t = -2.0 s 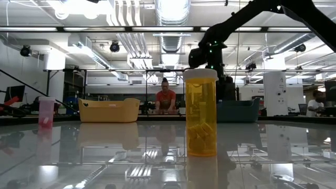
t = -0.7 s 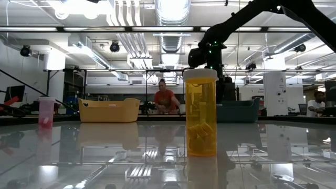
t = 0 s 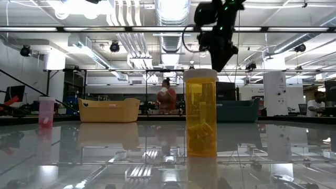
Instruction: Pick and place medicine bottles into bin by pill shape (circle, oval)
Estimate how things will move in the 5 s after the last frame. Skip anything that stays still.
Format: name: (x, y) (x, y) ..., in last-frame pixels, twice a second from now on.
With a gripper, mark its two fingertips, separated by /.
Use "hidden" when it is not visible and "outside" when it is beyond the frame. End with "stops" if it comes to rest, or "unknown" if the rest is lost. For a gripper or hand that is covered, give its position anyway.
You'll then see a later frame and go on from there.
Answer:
robot's left gripper: outside outside outside (160, 2)/outside (180, 42)/(186, 35) (199, 78)/(206, 75) (201, 80)/(208, 78) (205, 90)/(213, 89) (201, 93)/(209, 92) (201, 102)/(209, 102) (202, 104)/(208, 104)
robot's right gripper: (214, 73)/(218, 73) (219, 50)/(221, 54) (222, 39)/(220, 44) (244, 19)/(238, 24) (249, 10)/(243, 15) (249, 11)/(243, 16) (248, 12)/(243, 16) (248, 14)/(244, 18) stops

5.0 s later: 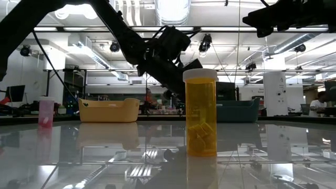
pale green pill bottle: (201, 112) (195, 97) (167, 99) (139, 101) hidden hidden hidden hidden hidden hidden hidden
robot's left gripper: (202, 104)/(208, 104) (198, 89)/(201, 89) (150, 68)/(154, 68) (124, 85)/(128, 85) (125, 101)/(129, 101) (123, 102)/(129, 103) (119, 92)/(126, 92) (136, 55)/(141, 50) (133, 31)/(132, 23) (127, 26)/(124, 20) (124, 29)/(120, 21)
robot's right gripper: (248, 15)/(244, 19) (248, 16)/(244, 20) (248, 16)/(244, 20) (248, 14)/(243, 18) (248, 13)/(243, 17) (248, 13)/(243, 17) (248, 13)/(243, 17) (248, 13)/(243, 18) (243, 4)/(239, 12) outside/(226, 3) outside

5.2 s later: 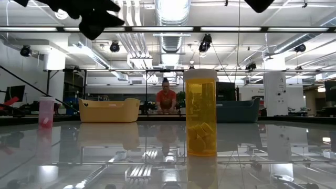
pink pill bottle: (46, 112) (46, 112) (46, 112) (46, 112) (46, 112) (54, 108) (96, 81) (141, 31) (152, 38) (161, 43) (170, 48)
robot's left gripper: (122, 20)/(118, 8) (94, 32)/(91, 14) (51, 77)/(53, 71) (48, 93)/(51, 91) (45, 99)/(48, 98) (46, 101)/(47, 101) (96, 70)/(97, 65) (134, 26)/(133, 18) (144, 29)/(142, 22) (144, 25)/(142, 17) (140, 17)/(133, 3)
robot's right gripper: outside outside outside outside outside outside (216, 38)/(211, 42) (173, 37)/(175, 45) (150, 38)/(155, 43) (151, 40)/(153, 42) (159, 49)/(160, 50)

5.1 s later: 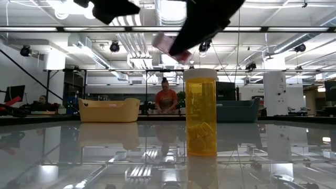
pink pill bottle: (172, 49) (207, 63) (232, 80) (240, 96) (243, 103) hidden hidden hidden hidden hidden hidden
robot's left gripper: (137, 8)/outside (124, 3)/outside outside outside outside outside outside outside outside (119, 21)/outside (75, 22)/(87, 0)
robot's right gripper: (169, 55)/(170, 56) (214, 70)/(216, 70) (230, 83)/(234, 82) (239, 101)/(242, 100) (242, 108)/(245, 107) (239, 112)/(246, 109) (230, 91)/(237, 89) (225, 75)/(229, 75) (225, 30)/(223, 34) (232, 8)/(231, 10) (233, 13)/(231, 14)

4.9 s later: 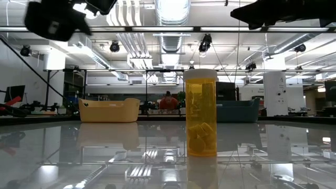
clear pill bottle: hidden hidden hidden hidden hidden hidden hidden (165, 67) (184, 75) (208, 77) (213, 86)
robot's left gripper: (93, 25)/(105, 1) outside outside outside outside outside outside (104, 62)/(108, 57) (182, 67)/(186, 64) (200, 72)/(203, 71) (205, 85)/(209, 84)
robot's right gripper: (233, 11)/(231, 13) (233, 14)/(231, 15) (233, 14)/(231, 15) (233, 14)/(231, 15) (233, 14)/(231, 15) (233, 16)/(231, 17) (233, 16)/(231, 17) (233, 16)/(231, 17) (233, 16)/(231, 17) (231, 20)/(230, 20) (232, 19)/(231, 21)

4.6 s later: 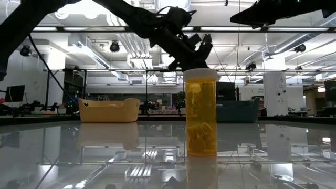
clear pill bottle: (212, 76) (214, 88) hidden hidden hidden hidden hidden hidden hidden hidden hidden
robot's left gripper: (203, 73)/(206, 72) (205, 86)/(208, 85) (203, 87)/(209, 85) (203, 87)/(209, 85) (203, 53)/(208, 50) (195, 13)/(197, 6) (187, 5)/outside (177, 6)/outside outside outside outside
robot's right gripper: (231, 19)/(230, 20) (232, 20)/(231, 21) (232, 20)/(231, 21) (232, 20)/(231, 21) (233, 22)/(231, 23) (232, 24)/(231, 26) (243, 42)/(240, 45) (255, 44)/(251, 49) (261, 18)/(254, 26) (219, 11)/(208, 27) (219, 53)/(198, 76)

